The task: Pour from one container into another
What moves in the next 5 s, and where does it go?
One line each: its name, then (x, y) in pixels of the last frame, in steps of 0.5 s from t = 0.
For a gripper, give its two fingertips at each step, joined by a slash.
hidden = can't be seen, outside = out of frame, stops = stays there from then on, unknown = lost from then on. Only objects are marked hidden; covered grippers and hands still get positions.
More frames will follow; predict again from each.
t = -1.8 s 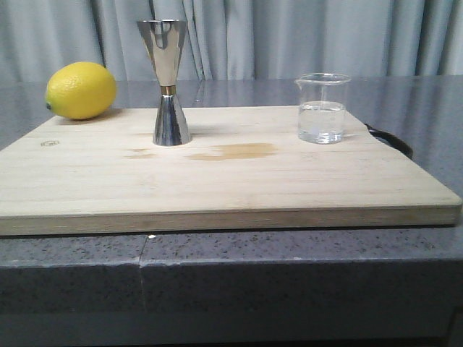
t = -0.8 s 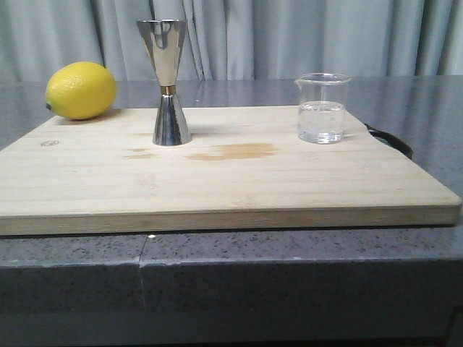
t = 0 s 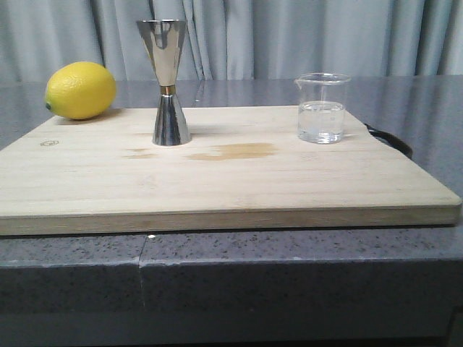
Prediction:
steel double-cone jigger: (166, 82) (166, 82) (166, 82) (166, 82) (166, 82) (166, 82) (166, 82) (166, 82) (169, 79) (173, 71) (181, 42)
robot's left gripper: outside outside outside outside (89, 39)/(128, 40) (125, 85)/(161, 86) (149, 83)/(185, 84) (174, 93)/(208, 94) (178, 102)/(208, 104) (193, 77)/(202, 77) (201, 32)/(209, 30)

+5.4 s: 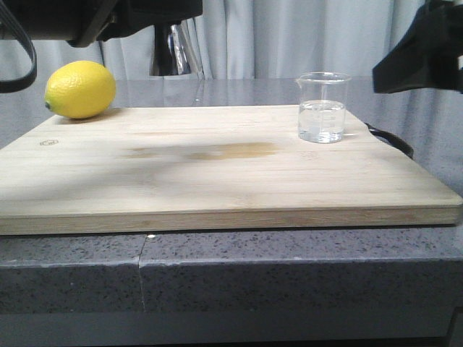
steel double-cone jigger: (169, 9) (169, 13) (169, 14) (169, 14) (169, 14) (169, 15) (168, 20) (171, 42) (177, 54) (187, 53) (195, 53)
small clear glass beaker: (322, 108) (322, 108) (322, 108) (322, 108) (322, 108) (322, 107) (320, 106) (304, 49) hidden hidden hidden
robot's left gripper: (191, 2)/outside (192, 8)/(201, 5) (191, 8)/(200, 5) (192, 9)/(201, 5) (192, 9)/(201, 5) (192, 9)/(201, 6) (193, 11)/(202, 8) (191, 33)/(200, 31) (204, 58)/(213, 57) (214, 56)/(222, 54) (226, 54)/(235, 52)
robot's right gripper: (394, 71)/(457, 70) (317, 71)/(374, 63) (292, 88)/(345, 76) (295, 102)/(337, 93) (290, 90)/(330, 83) (293, 100)/(324, 94) (294, 101)/(323, 95) (282, 47)/(310, 38) outside outside outside

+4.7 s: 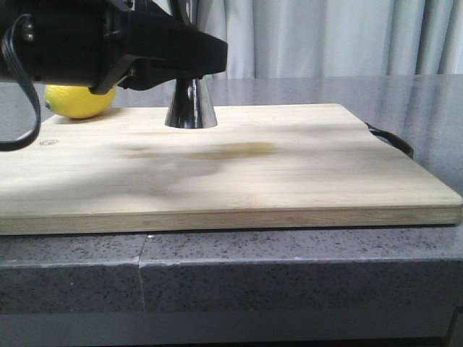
steel double-cone jigger: (191, 53) (198, 54) (201, 55) (201, 56) stops
robot's left gripper: (217, 56)/(226, 55) (228, 55)/(236, 54) (228, 56)/(236, 54) (227, 57)/(236, 56) (227, 57)/(236, 56) (227, 57)/(236, 56) (227, 57)/(236, 56) (227, 58)/(235, 57) stops

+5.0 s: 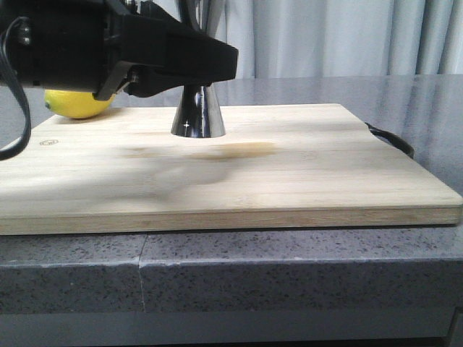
steel double-cone jigger: (199, 59) (199, 60) (199, 60) (198, 61) (198, 61) (198, 60) (189, 62) (173, 66) (158, 69) (157, 83) (157, 84)
small clear glass beaker: hidden (297, 18) (284, 60) (281, 91) (281, 97) stops
robot's left gripper: (226, 61)/(234, 60) (226, 61)/(234, 60) (226, 63)/(234, 62) (226, 63)/(234, 62) (226, 63)/(234, 62) (226, 63)/(234, 62) (224, 62)/(232, 61) (174, 47)/(180, 47) (180, 75)/(186, 75) (182, 92)/(188, 92) (180, 92)/(189, 92)
robot's right gripper: outside outside (263, 58)/(286, 53) (260, 90)/(283, 84) (259, 90)/(283, 84) (251, 86)/(287, 78) outside outside outside stops

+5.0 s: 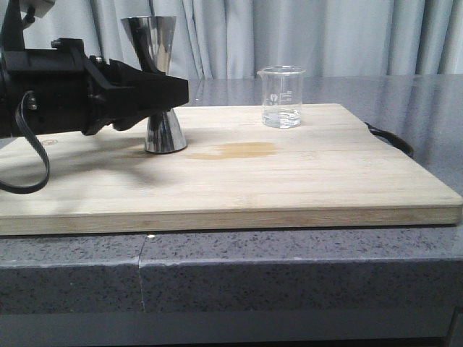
robot's left gripper: (180, 92)/(189, 92) (176, 93)/(197, 94) (144, 91)/(166, 96) (77, 32)/(87, 34) outside outside outside outside outside outside outside

